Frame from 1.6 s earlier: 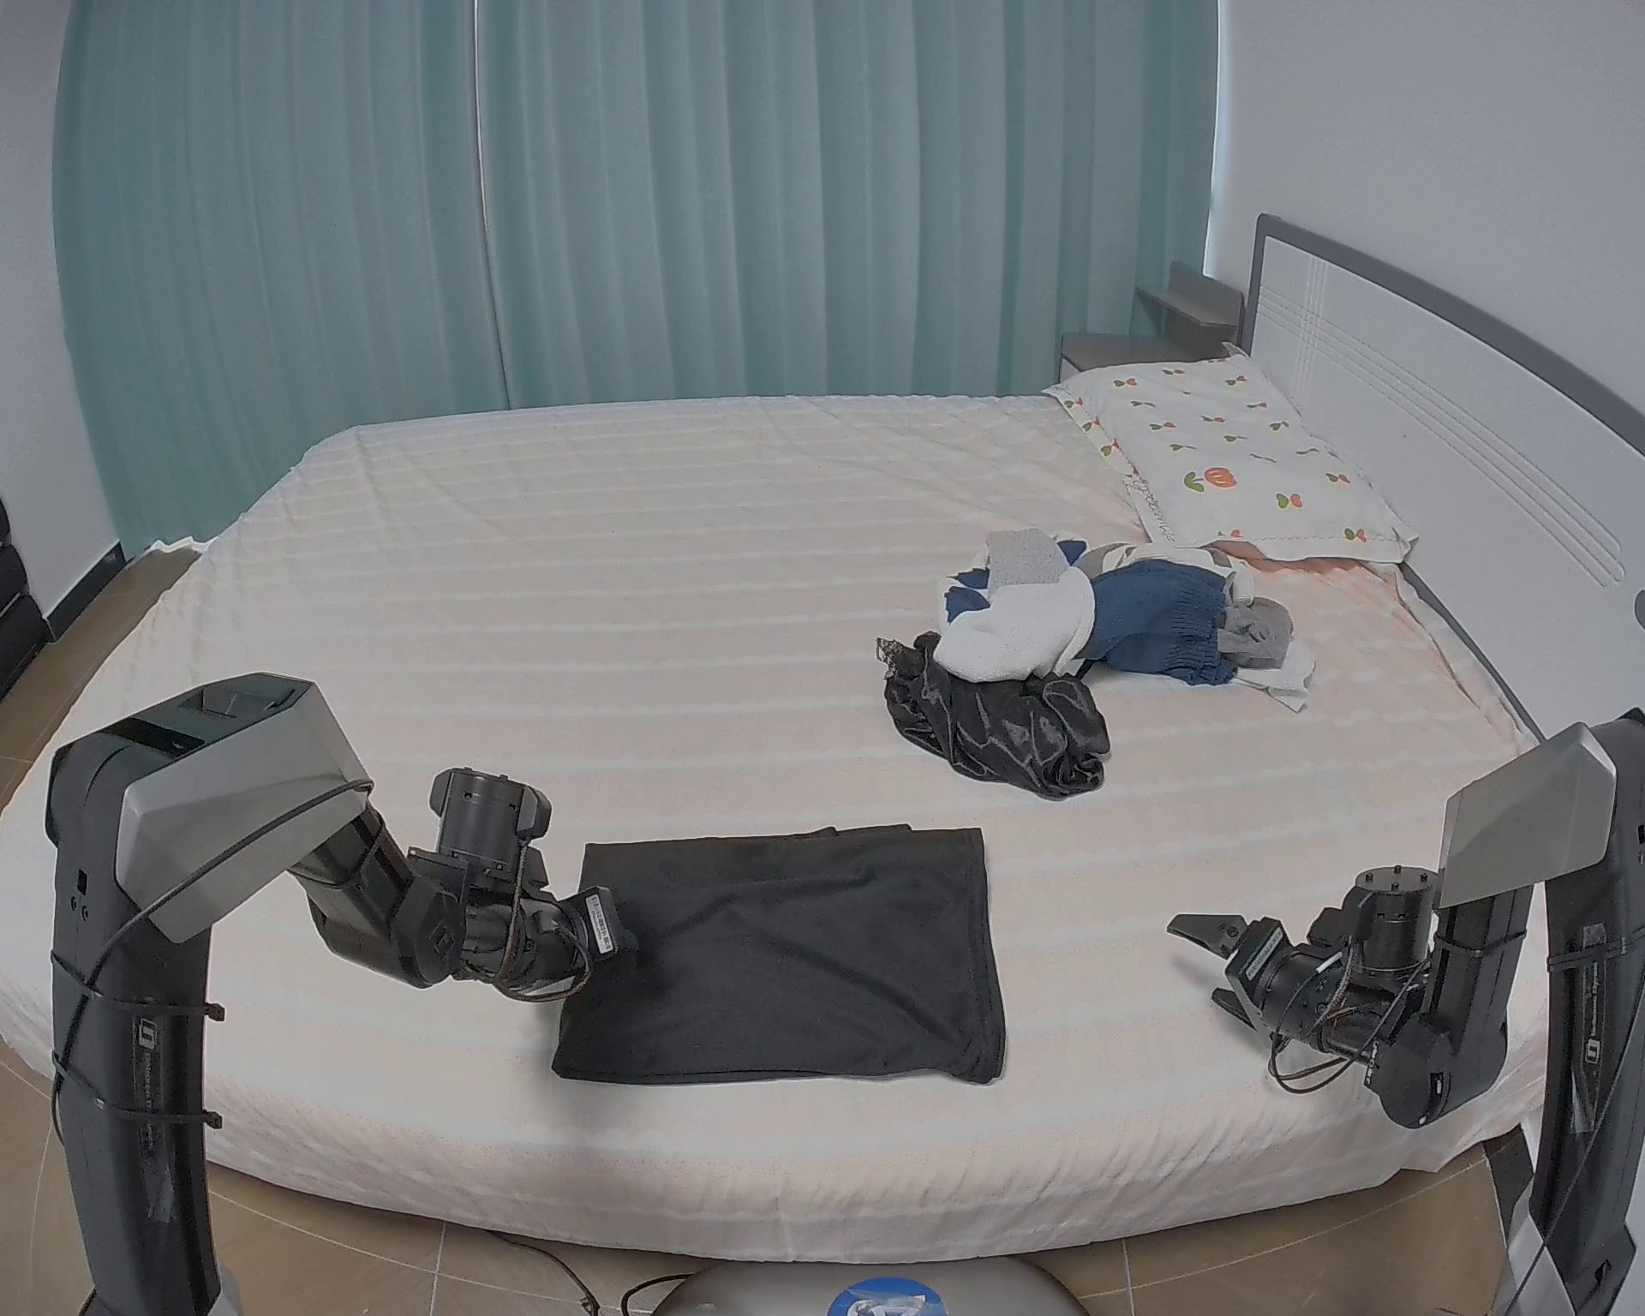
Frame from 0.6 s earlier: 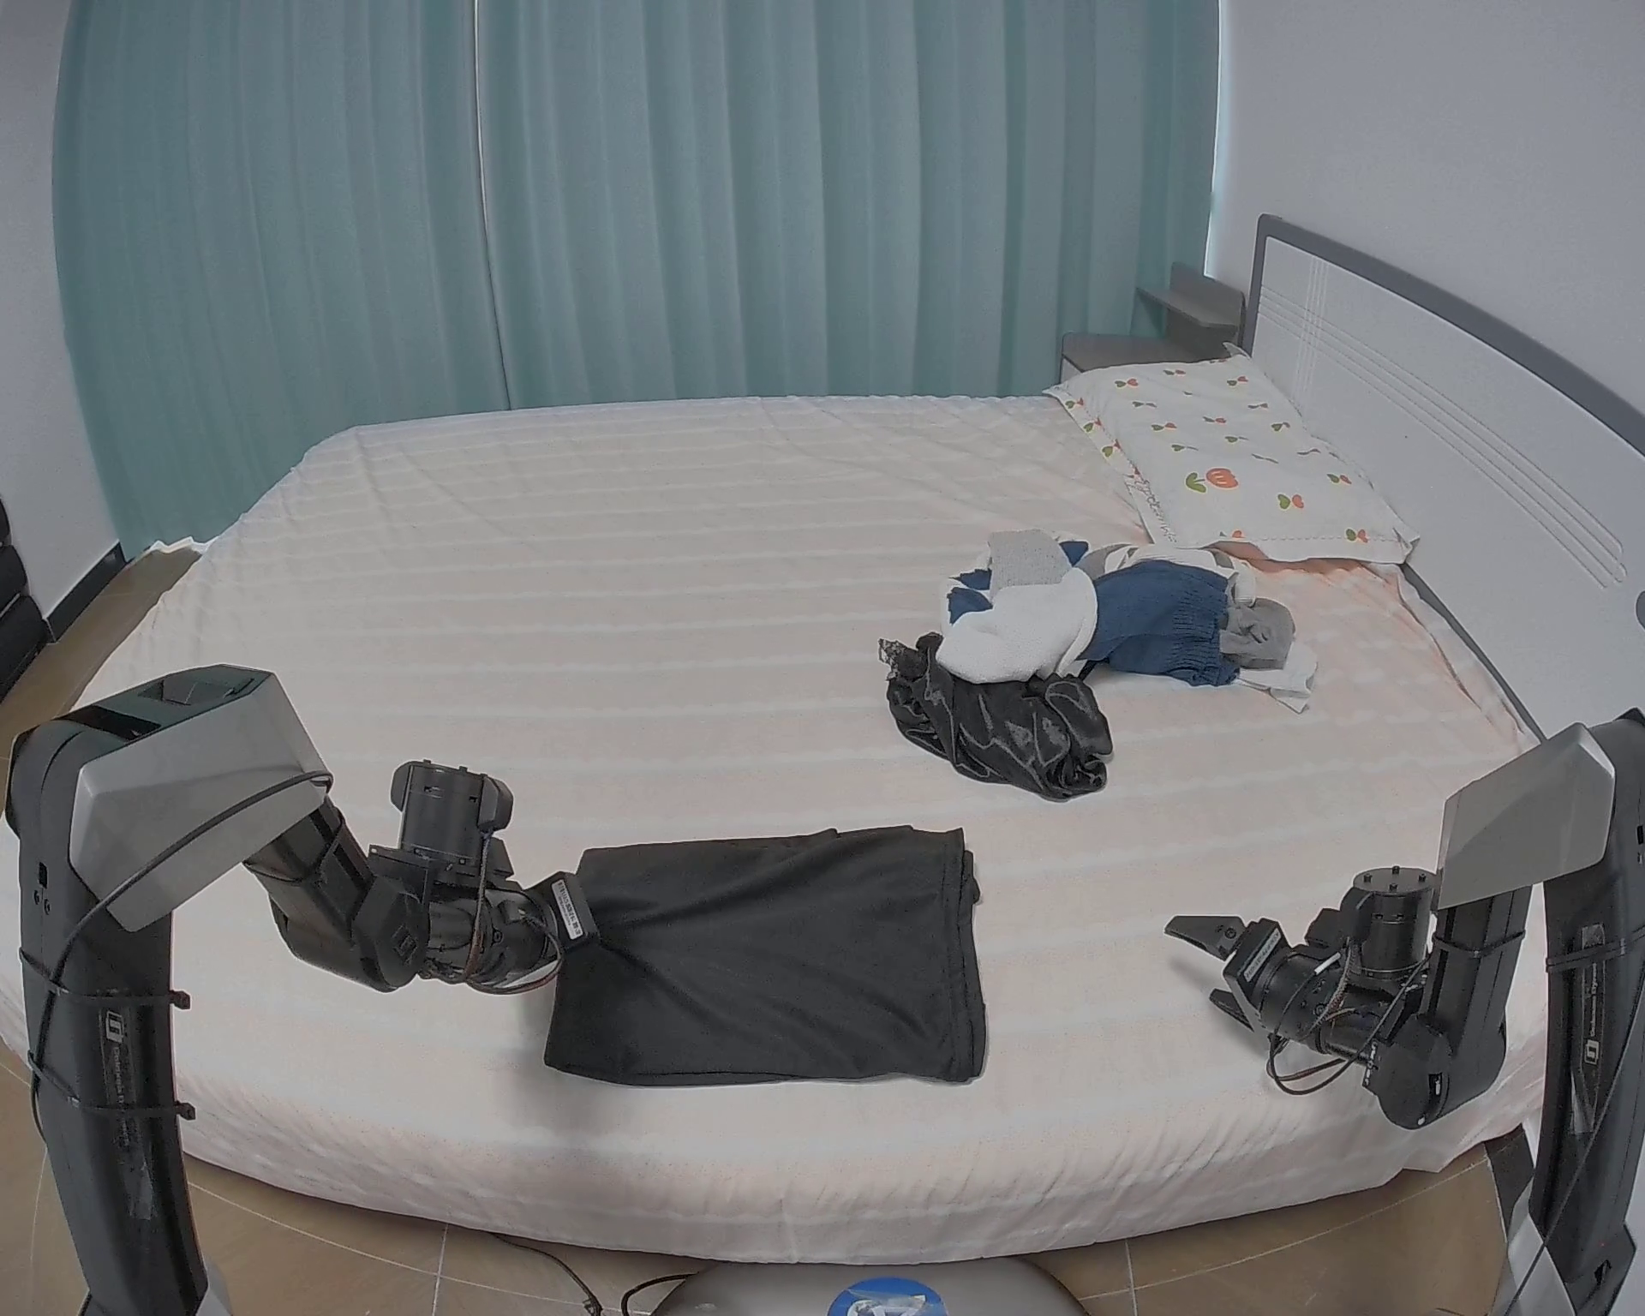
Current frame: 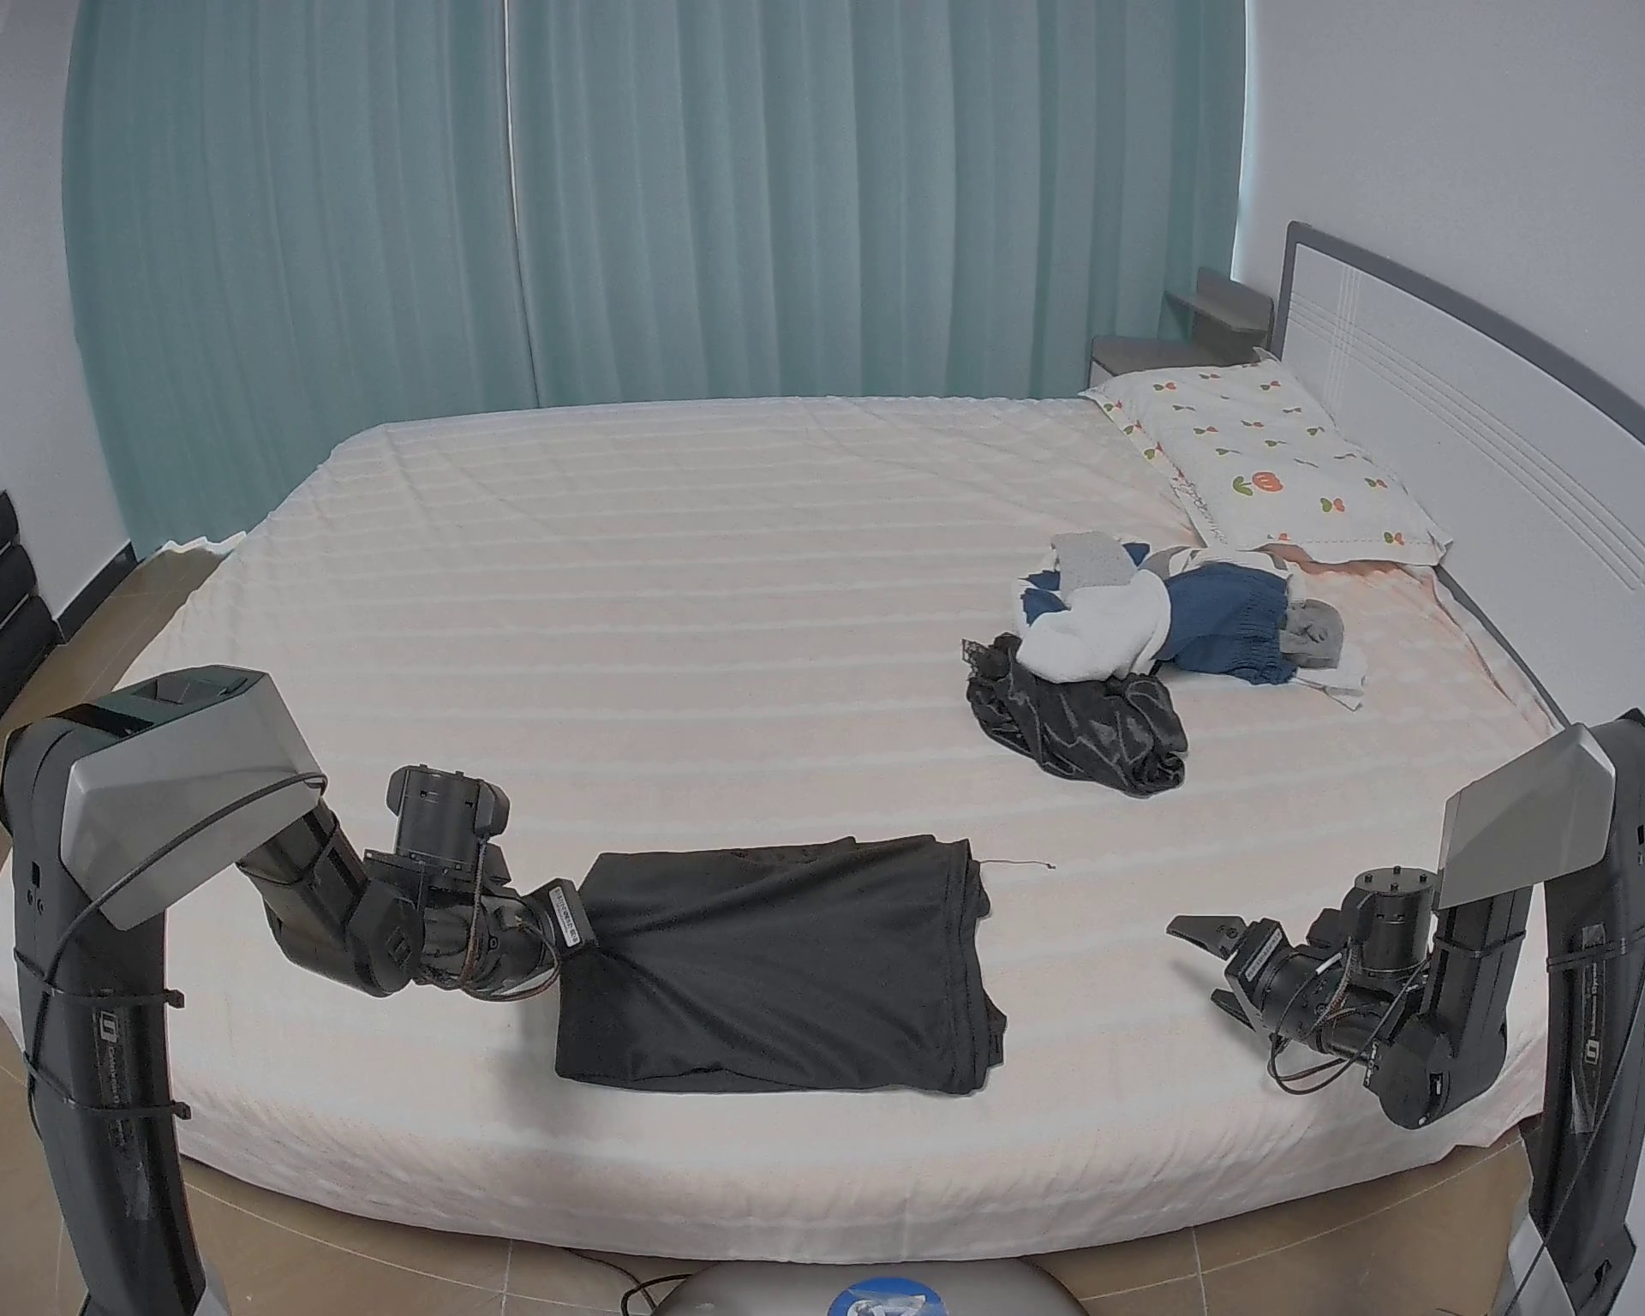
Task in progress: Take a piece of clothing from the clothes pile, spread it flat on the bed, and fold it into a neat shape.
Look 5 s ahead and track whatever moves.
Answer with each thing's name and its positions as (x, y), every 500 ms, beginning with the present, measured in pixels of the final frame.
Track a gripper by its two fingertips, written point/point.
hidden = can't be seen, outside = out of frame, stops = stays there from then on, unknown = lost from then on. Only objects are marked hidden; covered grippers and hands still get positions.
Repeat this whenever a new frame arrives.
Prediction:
folded black garment: (781, 969) (782, 979) (783, 989) stops
robot's left gripper: (583, 941)/(591, 937) (579, 949)/(587, 945) (578, 960)/(585, 956) (571, 982)/(602, 968) (558, 929)/(648, 882) (616, 903)/(646, 886) (593, 885)/(598, 881) (594, 902)/(599, 899) stops
robot's right gripper: (1176, 916)/(1217, 985) (1176, 916)/(1217, 985) (1176, 918)/(1218, 985) (1175, 919)/(1217, 986) (1172, 919)/(1215, 985) (1165, 925)/(1212, 989) (1162, 918)/(1210, 982) (1053, 871)/(1114, 925) (916, 827)/(996, 868) (945, 846)/(953, 850) (960, 828)/(964, 830)

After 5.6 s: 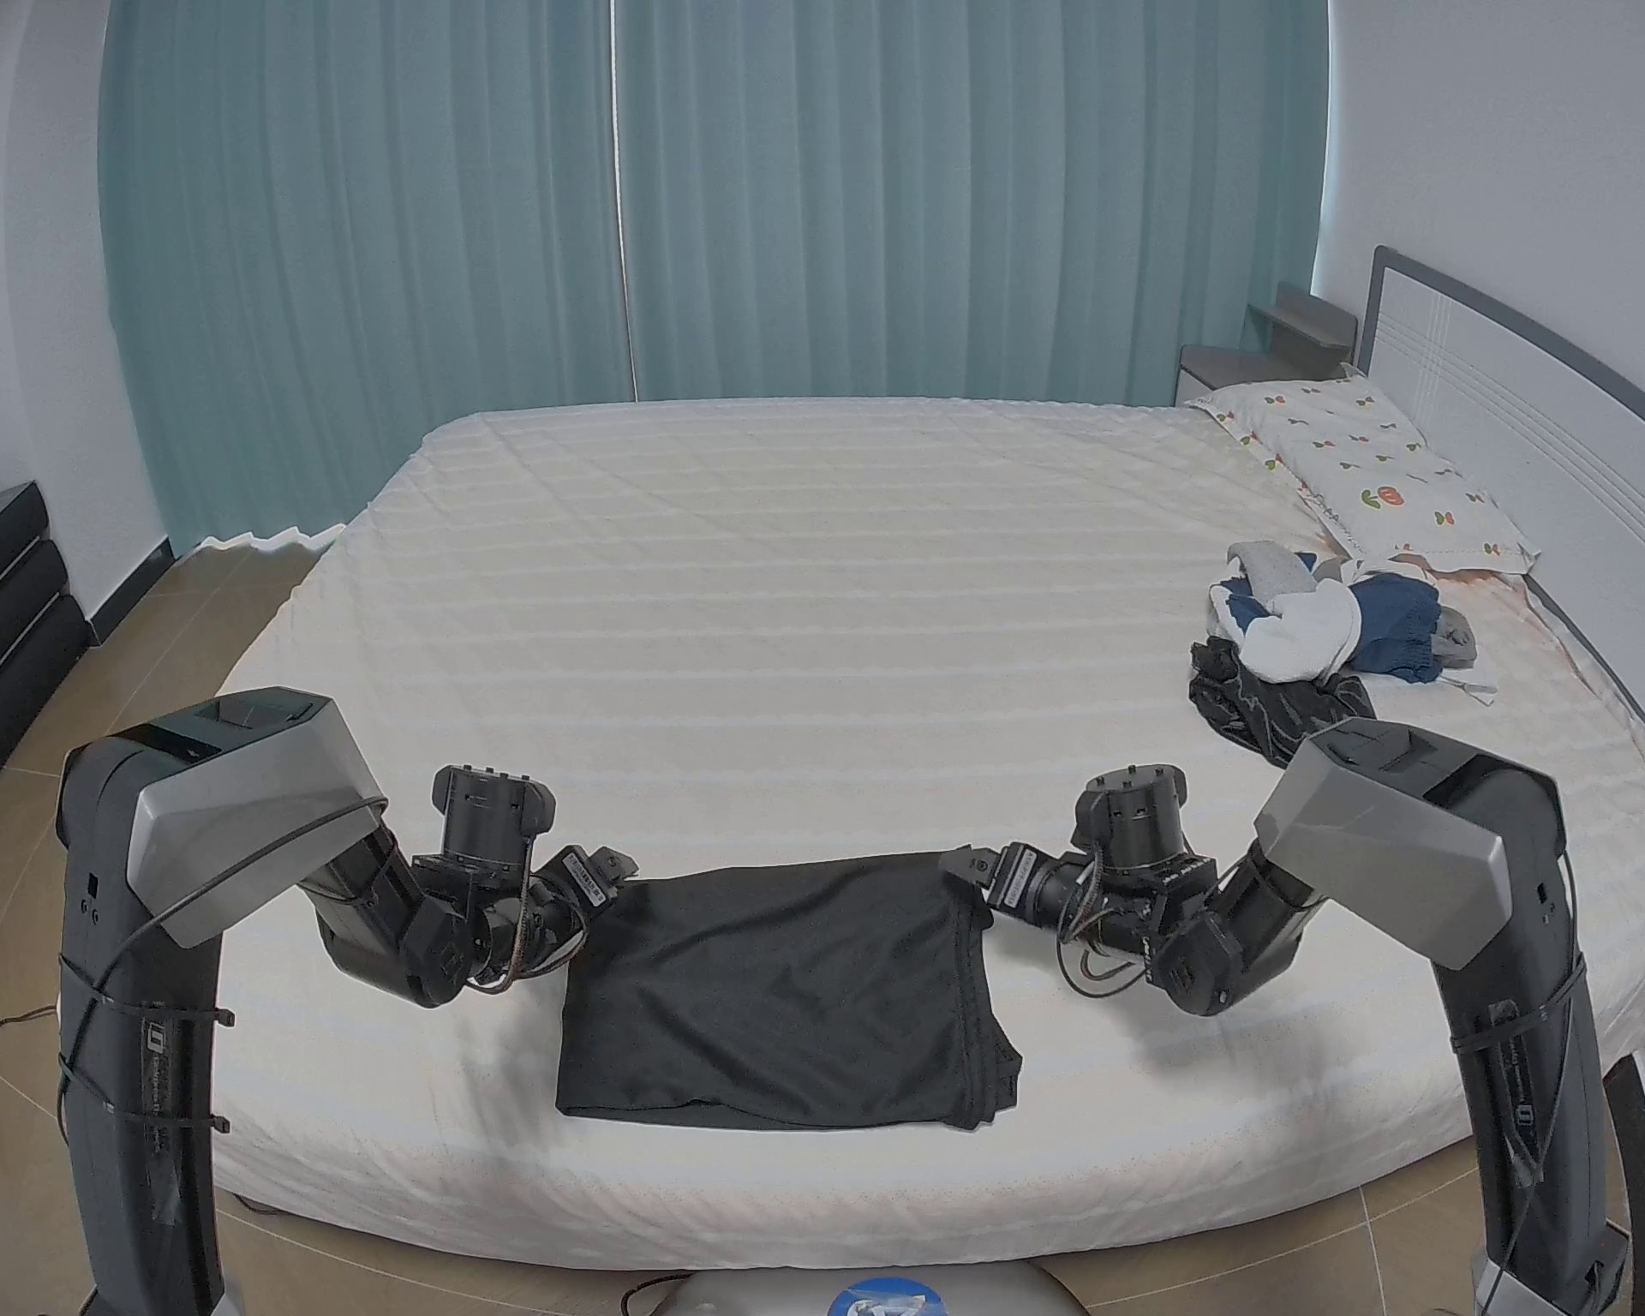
robot's left gripper: (551, 932)/(631, 866) (536, 909)/(603, 831) stops
robot's right gripper: (952, 851)/(1034, 891) (938, 1020)/(1029, 1035) (916, 1057)/(1013, 1053) (908, 1069)/(1006, 1062) (967, 1083)/(973, 1083) (983, 1094)/(989, 1093) (939, 1049)/(1041, 1038) (922, 852)/(1015, 874) (920, 841)/(1005, 868) (975, 832)/(980, 834) (985, 819)/(990, 821)

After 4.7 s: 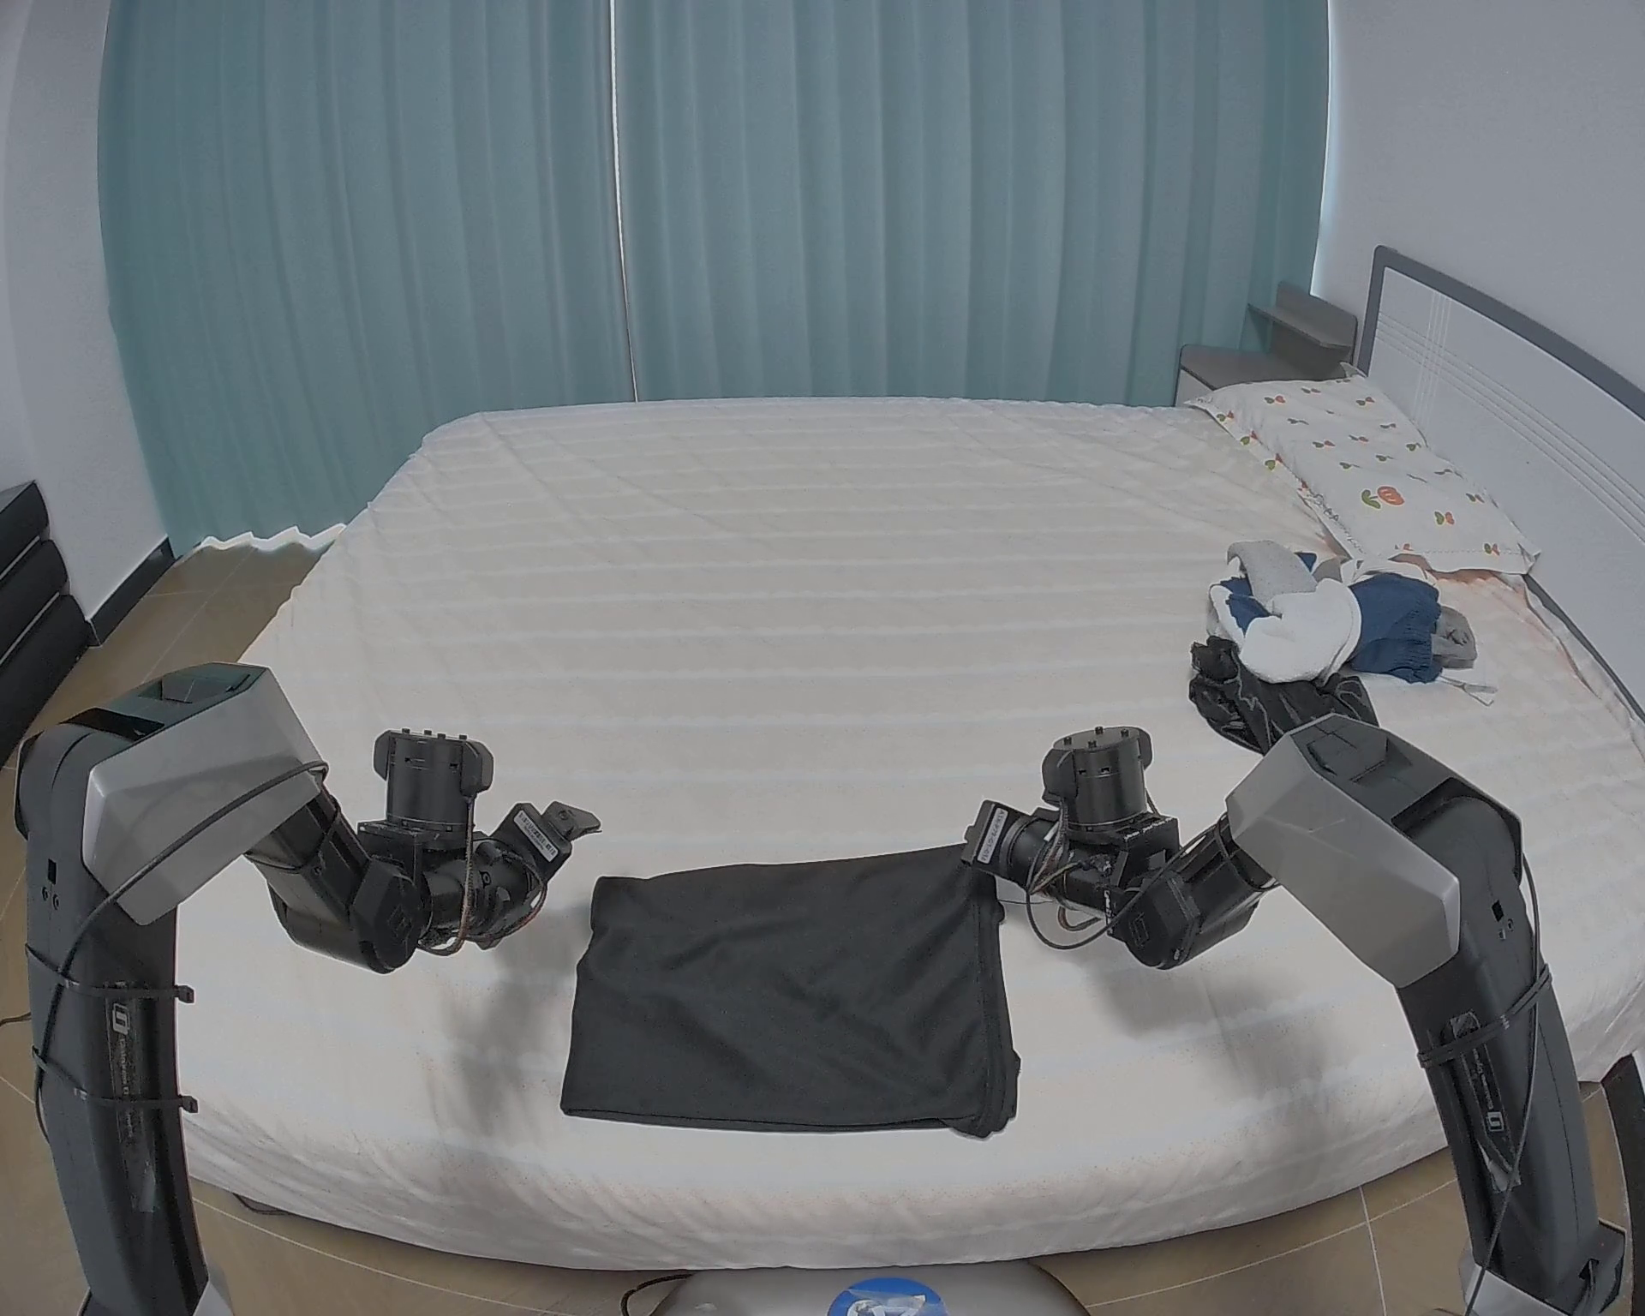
robot's left gripper: (531, 902)/(597, 824) (531, 901)/(597, 823) (531, 902)/(596, 824) (504, 863)/(570, 780) (369, 779)/(444, 684) (162, 820)/(240, 745) outside/(75, 976) outside/(84, 1055) (46, 1084)/(158, 1128) (76, 1095)/(193, 1158) (74, 1095)/(192, 1157)
robot's right gripper: (975, 822)/(980, 823) (988, 826)/(992, 828) (973, 807)/(1050, 841) (1113, 797)/(1194, 843) (1319, 752)/(1396, 795) (1495, 882)/(1558, 883) (1557, 1068)/(1628, 1016) (1558, 1097)/outside (1545, 1113)/(1637, 1030) (1544, 1114)/(1635, 1034) (1560, 1095)/outside

